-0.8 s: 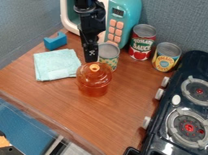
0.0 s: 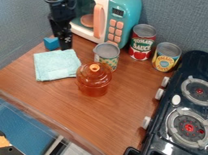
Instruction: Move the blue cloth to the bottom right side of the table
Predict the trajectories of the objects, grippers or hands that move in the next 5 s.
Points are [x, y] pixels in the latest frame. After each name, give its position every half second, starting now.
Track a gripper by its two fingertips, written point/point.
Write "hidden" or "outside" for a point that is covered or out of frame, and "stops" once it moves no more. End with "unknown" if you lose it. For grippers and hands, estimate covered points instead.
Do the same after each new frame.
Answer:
light blue cloth: [57, 65] [56, 65] [56, 65] [56, 65] [56, 70] [61, 80] [67, 91] [72, 101] [85, 111] [99, 119] [105, 123]
orange lidded pot: [94, 79] [94, 79] [94, 79] [94, 79] [94, 79] [99, 81] [103, 84] [108, 86] [119, 88] [130, 89] [131, 89]
black robot gripper: [66, 50]/[57, 37] [63, 58]/[53, 45] [60, 65]/[49, 53] [57, 72]/[44, 60] [55, 78]/[43, 66] [60, 89]/[49, 75] [65, 101]/[55, 85] [70, 112]/[62, 94] [82, 121]/[75, 102] [94, 129]/[89, 109] [100, 130]/[94, 108]

